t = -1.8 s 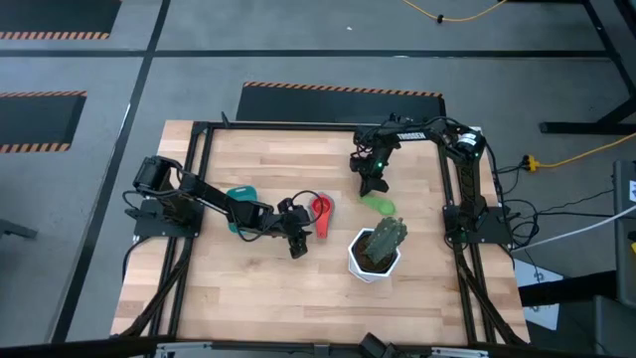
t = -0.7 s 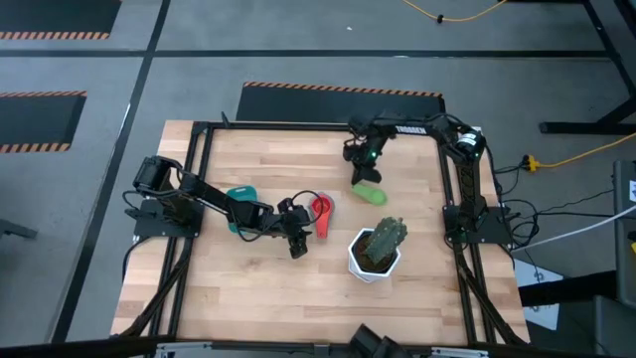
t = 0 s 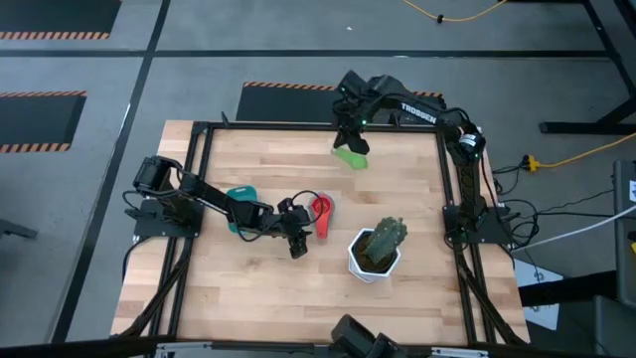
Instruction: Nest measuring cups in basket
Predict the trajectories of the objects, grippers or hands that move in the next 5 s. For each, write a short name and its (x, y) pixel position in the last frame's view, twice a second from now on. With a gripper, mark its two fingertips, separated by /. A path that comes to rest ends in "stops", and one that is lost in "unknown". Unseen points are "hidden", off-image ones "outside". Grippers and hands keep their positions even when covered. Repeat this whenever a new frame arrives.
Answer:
green measuring cup: (351, 158) (335, 158) (322, 175) (320, 175) (318, 176) (317, 176) (317, 176) (317, 177) (316, 177) (320, 190) (328, 204)
robot's left gripper: (310, 225)/(312, 232) (309, 245)/(310, 252) (316, 239)/(314, 247) (321, 210)/(322, 220) (299, 191)/(304, 200) (294, 175)/(300, 182) (297, 171)/(303, 178) (299, 172)/(302, 175) (302, 175)/(302, 176) (308, 186)/(308, 186) (312, 202)/(312, 202)
robot's right gripper: (335, 149)/(335, 148) (320, 148)/(320, 148) (308, 168)/(308, 168) (305, 173)/(305, 173) (306, 171)/(306, 171) (303, 172)/(303, 172) (301, 173)/(301, 173) (301, 173)/(301, 173) (302, 175)/(300, 172) (321, 180)/(317, 175) (363, 186)/(359, 180)

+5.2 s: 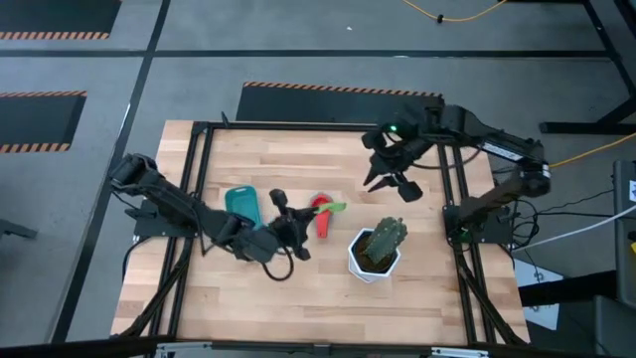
green measuring cup: (331, 208) (328, 209) (325, 210) (322, 212) (324, 216) (323, 218) (324, 216) (324, 215) stops
robot's left gripper: (318, 206)/(318, 206) (324, 216)/(324, 217) (321, 215)/(321, 216) (319, 215)/(319, 216) (321, 225)/(321, 226) (323, 224)/(322, 230) (322, 228)/(322, 234) (321, 221)/(321, 227) (325, 209)/(326, 216) (329, 220)/(329, 227) (329, 213)/(330, 220)
robot's right gripper: (370, 192)/(365, 186) (382, 202)/(379, 197) stops

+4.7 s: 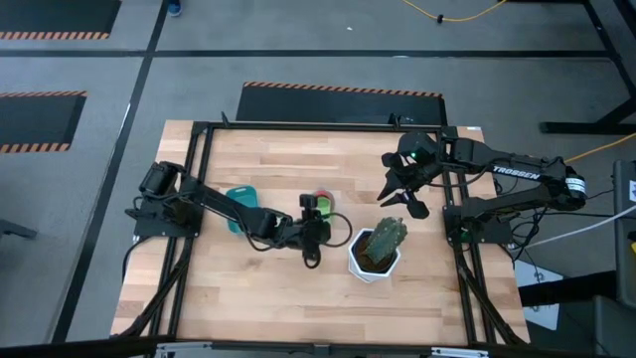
green measuring cup: (324, 213) (323, 209) (324, 208) (324, 209) (323, 208) (322, 206) (321, 204) (318, 203) stops
robot's left gripper: (330, 217)/(330, 224) (328, 218)/(329, 226) (327, 214)/(327, 221) (328, 216)/(328, 223) (326, 216)/(326, 223) (326, 212)/(326, 219) (325, 209)/(325, 211) (323, 205)/(323, 205) (321, 202)/(321, 202) stops

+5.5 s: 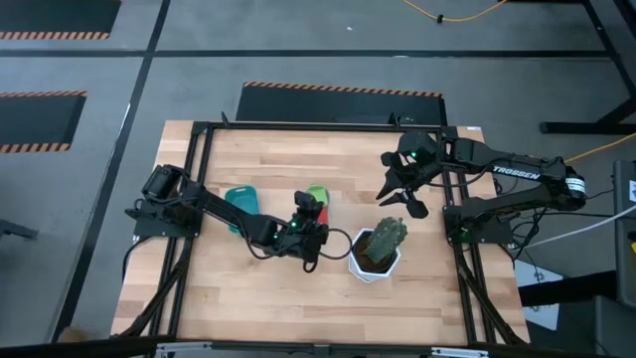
robot's left gripper: (323, 202)/(323, 204) (323, 209)/(323, 210) (325, 217)/(326, 219) (315, 220)/(316, 223) (298, 200)/(298, 202) (297, 213)/(298, 221) (298, 207)/(299, 216) (297, 198)/(300, 210) (296, 194)/(301, 214) (295, 189)/(301, 213) (284, 195)/(296, 212)

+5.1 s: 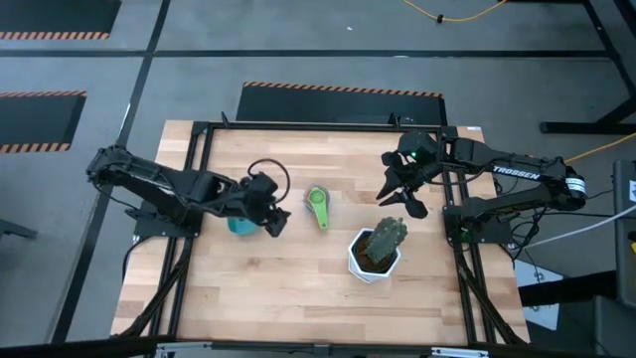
robot's left gripper: (278, 199)/(291, 213) (289, 216)/(302, 222) (295, 211)/(306, 214) (306, 219)/(317, 221) (311, 219)/(322, 219) (319, 216)/(329, 215) (328, 218)/(339, 218) (333, 217)/(343, 217) stops

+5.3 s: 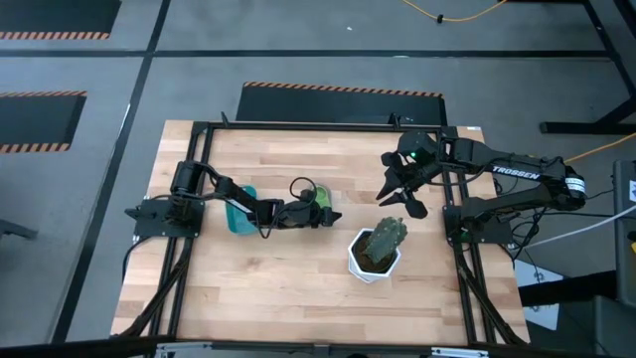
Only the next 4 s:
green measuring cup: (323, 204) (325, 201) (326, 197) (326, 193) (320, 187) (292, 192) (266, 206) (249, 221) (245, 219)
red measuring cup: (322, 205) (323, 203) (323, 200) (323, 196) (317, 190) (288, 193) (262, 207) (246, 222) (243, 220)
gray measuring cup: (320, 203) (321, 202) (321, 200) (321, 196) (315, 188) (287, 191) (261, 205) (245, 219) (243, 218)
robot's left gripper: (334, 214)/(340, 214) (335, 214)/(339, 214) (335, 214)/(338, 214) (336, 210)/(339, 210) (334, 205)/(336, 206) (300, 213)/(301, 215) (266, 227)/(268, 229) (256, 245)/(258, 246) (254, 239)/(255, 240)

